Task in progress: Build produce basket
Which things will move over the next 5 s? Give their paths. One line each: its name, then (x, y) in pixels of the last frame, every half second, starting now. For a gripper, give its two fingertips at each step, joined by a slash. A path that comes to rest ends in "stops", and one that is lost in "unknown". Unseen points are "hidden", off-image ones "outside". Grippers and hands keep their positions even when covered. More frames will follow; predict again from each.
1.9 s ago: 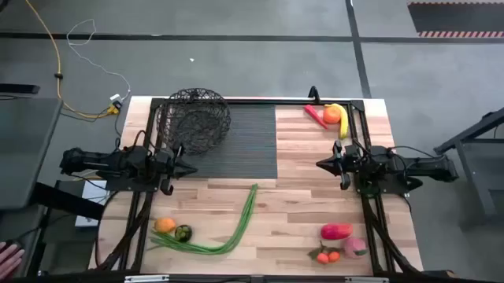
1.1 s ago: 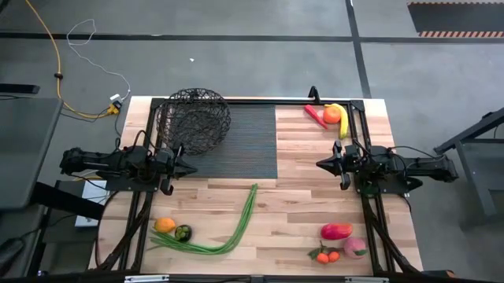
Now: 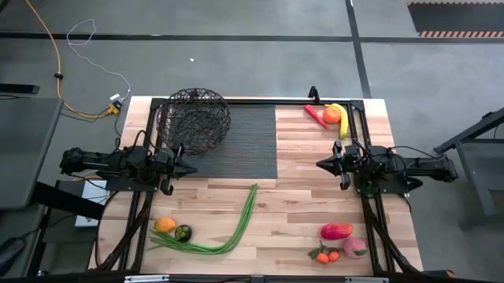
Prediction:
robot's left gripper: (197, 171)/(197, 172) (197, 171)/(197, 172) (197, 171)/(197, 172) (197, 171)/(197, 172) (197, 171)/(197, 172) (197, 171)/(197, 172) (197, 171)/(197, 172) (193, 164)/(193, 164) (193, 154)/(193, 154) (206, 152)/(206, 153) (209, 154)/(209, 154)

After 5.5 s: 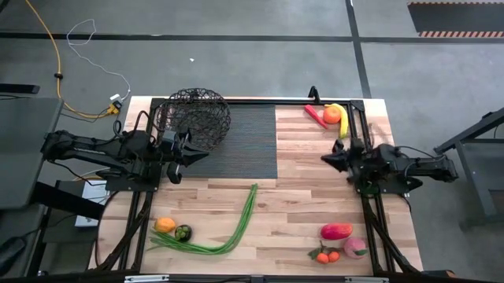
robot's left gripper: (209, 154)/(209, 154) (207, 153)/(207, 153) (202, 148)/(202, 148) stops
robot's right gripper: (321, 157)/(321, 157) (336, 131)/(336, 131) (315, 133)/(315, 133) (311, 135)/(311, 135) (306, 137)/(306, 133) (303, 152)/(300, 142) (315, 184)/(315, 170) (333, 230)/(334, 213) (333, 238)/(334, 221) stops

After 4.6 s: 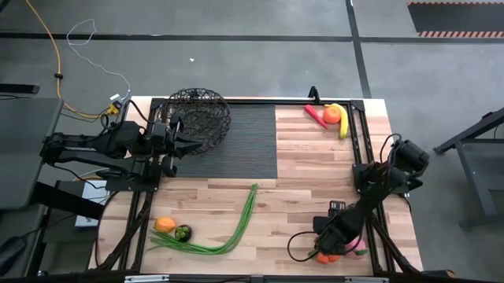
red-orange mango: hidden hidden hidden (275, 164) (261, 148) (260, 146) (258, 146) (258, 146) (258, 146) (258, 146) (245, 141)
robot's left gripper: (203, 144)/(203, 144) (203, 144)/(203, 144) (203, 144)/(203, 144) (204, 143)/(203, 143) (215, 139)/(217, 151) (231, 142)/(232, 159) (256, 144)/(257, 164) (267, 146)/(268, 165) (267, 149)/(268, 160) stops
robot's right gripper: (334, 238)/(335, 222) (334, 237)/(335, 222) (322, 212)/(323, 199) (266, 168)/(270, 157) (254, 152)/(257, 141) (252, 151)/(254, 139) (251, 150)/(253, 138) (252, 151)/(253, 139) (252, 151)/(253, 139) (252, 151)/(253, 138) (261, 150)/(263, 132)

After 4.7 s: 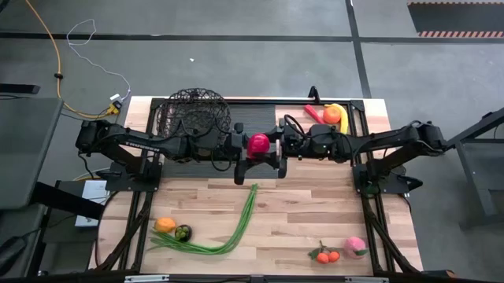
red-orange mango: (258, 146) (236, 137) (214, 128) (193, 127) (186, 123) (190, 110) (195, 103) (198, 108) (200, 112) stops
robot's left gripper: (267, 149)/(267, 161) (261, 143)/(262, 155) (228, 126)/(229, 139) (201, 126)/(202, 136) (201, 130)/(200, 140) (197, 108)/(205, 114) (194, 109)/(202, 114) (194, 114)/(202, 119) (194, 119)/(202, 123) (194, 118)/(204, 123) (192, 109)/(205, 116)
robot's right gripper: (252, 152)/(253, 137) (270, 147)/(273, 129) (291, 141)/(296, 125) (296, 143)/(297, 128) stops

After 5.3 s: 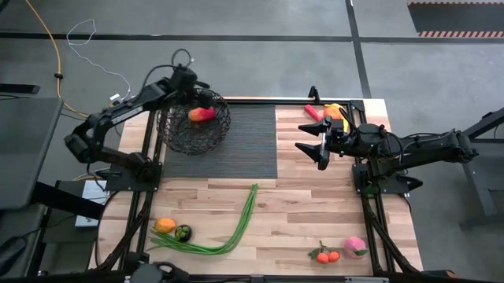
yellow banana: (342, 118) (342, 118) (342, 118) (342, 118) (342, 118) (342, 118) (342, 118) (342, 118) (341, 117) (328, 101) (316, 85)
robot's left gripper: (192, 90)/(207, 95) (212, 96)/(217, 105) (213, 131)/(213, 149) (214, 141)/(213, 160) (214, 138)/(214, 156) (214, 138)/(214, 156) (214, 138)/(214, 156) (214, 136)/(214, 154) (214, 136)/(214, 154) (214, 136)/(214, 154) (212, 131)/(215, 148)
robot's right gripper: (295, 143)/(298, 127) (295, 142)/(298, 127) (295, 145)/(297, 130) (295, 146)/(297, 130) (305, 126)/(318, 120) (338, 134)/(355, 136) (337, 131)/(352, 135) (337, 133)/(347, 135) (341, 134)/(346, 135) (349, 120)/(355, 120) (320, 100)/(325, 99)

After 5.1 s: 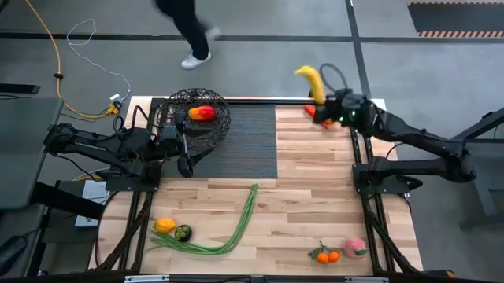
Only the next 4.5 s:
yellow banana: (314, 83) (272, 123) (270, 123) (257, 137) (256, 139) (256, 138) (256, 140) (256, 141) (250, 141) (216, 132)
robot's left gripper: (212, 131)/(215, 148) (212, 131)/(215, 148) (217, 130)/(220, 147) (244, 127)/(247, 145) (249, 127)/(252, 146) (248, 126)/(253, 146) (250, 127)/(254, 144) (250, 130)/(253, 138) (250, 130)/(252, 137) (205, 109)/(208, 116)
robot's right gripper: (312, 104)/(317, 102) (276, 138)/(279, 134) (273, 140)/(275, 135) (261, 152)/(262, 147) (261, 154)/(262, 149) (261, 155)/(263, 151) (261, 158)/(263, 153) (261, 158)/(263, 153) (263, 153)/(266, 143) (290, 134)/(294, 123)

